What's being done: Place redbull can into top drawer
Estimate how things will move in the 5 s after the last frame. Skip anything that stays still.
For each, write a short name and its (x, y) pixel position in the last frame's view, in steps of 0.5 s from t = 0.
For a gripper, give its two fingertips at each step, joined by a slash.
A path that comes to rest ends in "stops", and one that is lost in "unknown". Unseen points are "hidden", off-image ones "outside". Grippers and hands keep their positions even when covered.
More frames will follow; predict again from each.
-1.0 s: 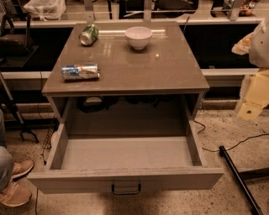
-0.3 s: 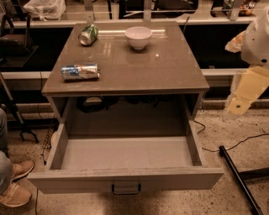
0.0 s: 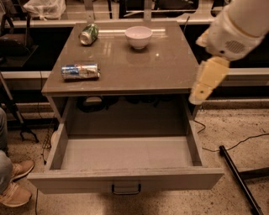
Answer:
blue and silver Red Bull can: (81, 72) (81, 72) (81, 72) (81, 72) (81, 72) (81, 72) (81, 72) (81, 71) (82, 70) (97, 73) (121, 76)
robot gripper: (194, 103)/(194, 88) (156, 93)/(157, 79) (137, 91)/(138, 76) (125, 86)/(126, 72) (111, 84)/(113, 70) (97, 83)/(99, 69) (87, 82)/(90, 68) (82, 80)/(85, 67) (84, 76)/(86, 68) (98, 80)/(100, 70) (121, 83)/(122, 73)

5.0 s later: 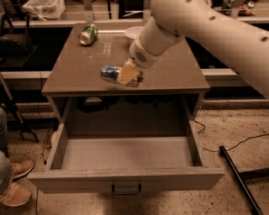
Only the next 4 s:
blue and silver Red Bull can: (121, 76) (138, 88) (146, 95) (145, 108) (137, 117) (129, 123) (121, 129) (121, 131) (124, 135)
robot gripper: (121, 83)/(122, 73) (136, 95)/(137, 85) (143, 102)/(145, 92) (142, 115)/(143, 105) (135, 124)/(137, 115) (127, 130)/(129, 121) (119, 135)/(121, 126) (117, 138)/(120, 128) (119, 143)/(123, 130)

